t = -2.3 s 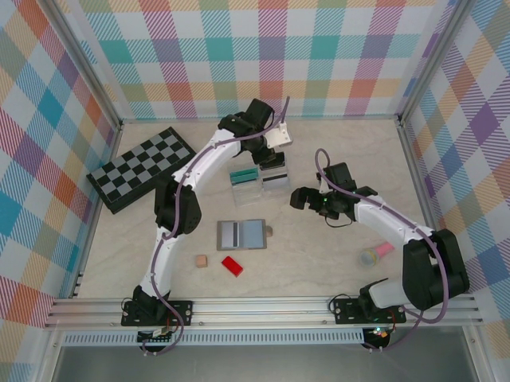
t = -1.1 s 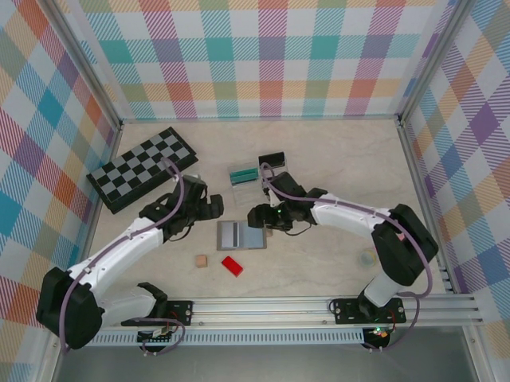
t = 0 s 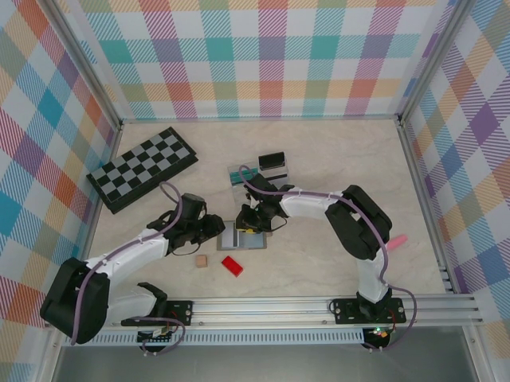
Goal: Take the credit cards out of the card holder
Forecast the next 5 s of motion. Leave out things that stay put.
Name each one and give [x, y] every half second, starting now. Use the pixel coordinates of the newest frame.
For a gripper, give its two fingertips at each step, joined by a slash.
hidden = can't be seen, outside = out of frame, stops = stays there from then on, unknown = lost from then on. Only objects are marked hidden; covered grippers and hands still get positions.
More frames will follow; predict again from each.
robot's left gripper: [214, 230]/[221, 226] [220, 233]/[224, 231] [219, 235]/[222, 233] [219, 235]/[221, 233] [218, 235]/[221, 233] [218, 235]/[220, 234] [226, 234]/[226, 234] stops
robot's right gripper: [238, 229]/[243, 230] [238, 231]/[242, 232] [237, 232]/[240, 233] [236, 230]/[238, 231] [238, 231]/[238, 231] [242, 229]/[242, 229] [244, 229]/[244, 229] [246, 229]/[246, 229] [248, 229]/[248, 229] [241, 229]/[246, 229] [242, 231]/[246, 231]

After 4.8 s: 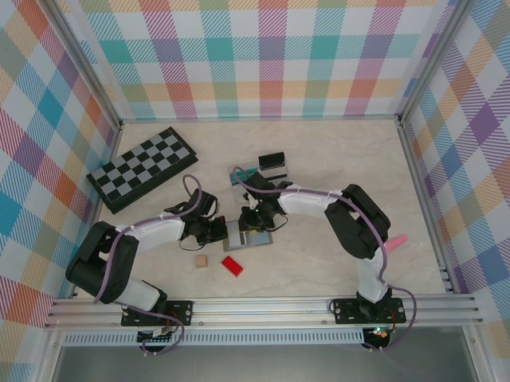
white card with black stripe: [237, 233] [237, 233] [237, 233] [240, 233] [242, 231] [243, 231] [244, 231] [244, 230] [252, 225] [260, 210] [259, 199]
robot's left gripper: [225, 235]/[225, 235] [225, 235]/[225, 235] [224, 235]/[224, 235] [224, 235]/[224, 235] [229, 227]/[229, 227] [231, 232]/[231, 232] [230, 231]/[230, 231] [230, 231]/[230, 231] [227, 232]/[228, 232] [226, 217]/[239, 212] [244, 205]/[254, 196]
robot's right gripper: [242, 230]/[246, 231] [243, 231]/[243, 231] [246, 230]/[246, 230] [250, 228]/[250, 228] [251, 226]/[251, 226] [249, 227]/[251, 227] [247, 228]/[251, 228] [248, 227]/[248, 227] [258, 221]/[258, 221] [268, 206]/[268, 206] [266, 192]/[266, 192]

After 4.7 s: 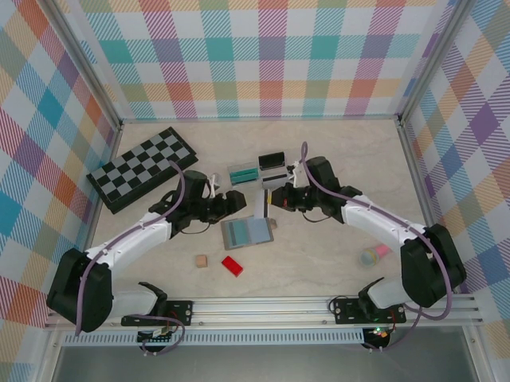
white card with black stripe: [262, 205] [257, 197] [256, 195] [249, 199] [255, 188] [274, 174] stops
robot's left gripper: [231, 211]/[246, 203] [248, 203]/[255, 196] [253, 198]/[254, 197] [245, 201]/[245, 201] [253, 190]/[253, 190] [273, 176]/[273, 176] [276, 174]/[276, 174] [273, 176]/[273, 176] [272, 175]/[272, 178] [273, 167]/[276, 173] [238, 148]/[259, 159]
robot's right gripper: [268, 201]/[268, 201] [266, 194]/[266, 194] [265, 192]/[265, 192] [281, 191]/[299, 198] [303, 197]/[328, 204] [305, 201]/[329, 209] stops

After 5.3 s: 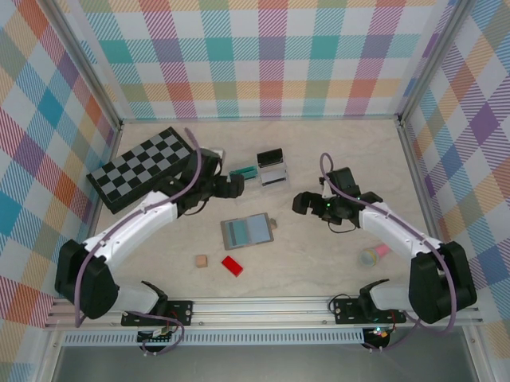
robot's left gripper: [209, 178]/[238, 181] [194, 208]/[220, 200] [187, 222]/[211, 210] [182, 222]/[205, 208] [194, 222]/[207, 213] [218, 226]/[224, 221] [227, 232]/[231, 229] [229, 232]/[232, 230] [229, 231]/[232, 229] stops
robot's right gripper: [295, 207]/[319, 214] [259, 218]/[280, 219] [238, 221]/[252, 221] [238, 235]/[256, 229] [242, 235]/[256, 230] [244, 233]/[257, 230] stops

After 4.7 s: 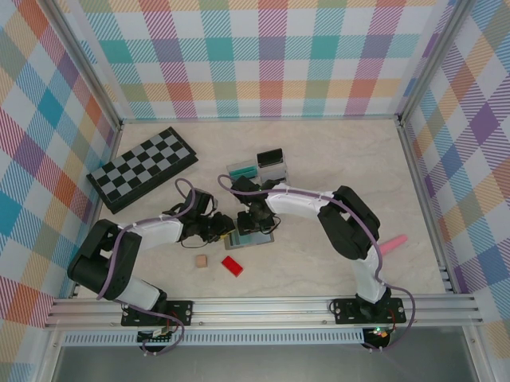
robot's left gripper: [230, 232]/[235, 229] [233, 231]/[235, 229] [230, 228]/[230, 228] [232, 226]/[240, 222] [246, 228]/[255, 222] [226, 221]/[235, 214] [230, 227]/[234, 224] [234, 232]/[237, 230] [239, 230]/[241, 229] stops
robot's right gripper: [246, 232]/[257, 230] [246, 232]/[256, 230] [258, 216]/[275, 216] [278, 211]/[300, 214] [279, 209]/[301, 213] [261, 220]/[276, 221] [248, 226]/[258, 226] stops

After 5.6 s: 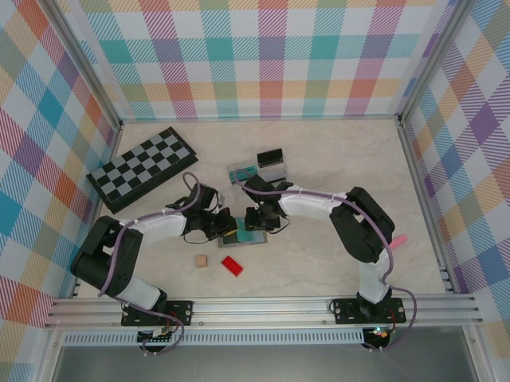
teal credit card: [245, 230] [242, 219] [239, 208] [239, 199] [240, 196] [235, 193] [230, 180] [242, 168] [244, 170] stops
robot's left gripper: [236, 228]/[236, 228] [223, 225]/[223, 225] [228, 211]/[228, 211] [231, 198]/[231, 198] [231, 195]/[232, 193] [231, 194]/[231, 194] [225, 179]/[225, 179] [241, 163]/[241, 163] [246, 166]/[246, 166] stops
robot's right gripper: [250, 228]/[259, 228] [245, 224]/[256, 225] [244, 207]/[256, 213] [241, 199]/[245, 204] [242, 196]/[243, 198] [242, 197]/[247, 202] [266, 192]/[285, 202] [282, 192]/[304, 201] [286, 195]/[306, 206] stops

